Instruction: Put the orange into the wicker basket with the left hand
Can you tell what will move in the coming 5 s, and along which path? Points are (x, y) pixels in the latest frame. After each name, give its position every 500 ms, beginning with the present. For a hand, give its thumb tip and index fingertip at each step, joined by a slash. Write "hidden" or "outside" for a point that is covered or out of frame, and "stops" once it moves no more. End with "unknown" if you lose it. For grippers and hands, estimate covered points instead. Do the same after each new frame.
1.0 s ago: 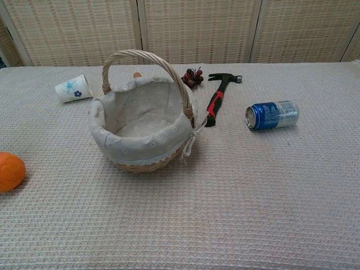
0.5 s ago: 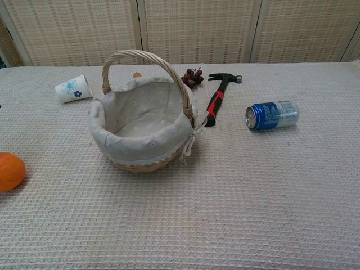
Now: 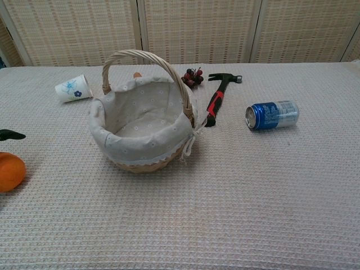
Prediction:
orange: (4, 172) (4, 172) (6, 157) (15, 94) (54, 80) (90, 86) (109, 88) (110, 95) (113, 97) (143, 139) (148, 132)
left robot hand: (0, 197)/(25, 137) (0, 198)/(28, 143) (4, 177)/(27, 143) (18, 117)/(36, 79) (60, 101)/(75, 64) (97, 105)/(110, 70) (116, 107)/(127, 72) (118, 115)/(128, 60) (121, 117)/(128, 61) (106, 132)/(118, 66) (80, 131)/(100, 75)

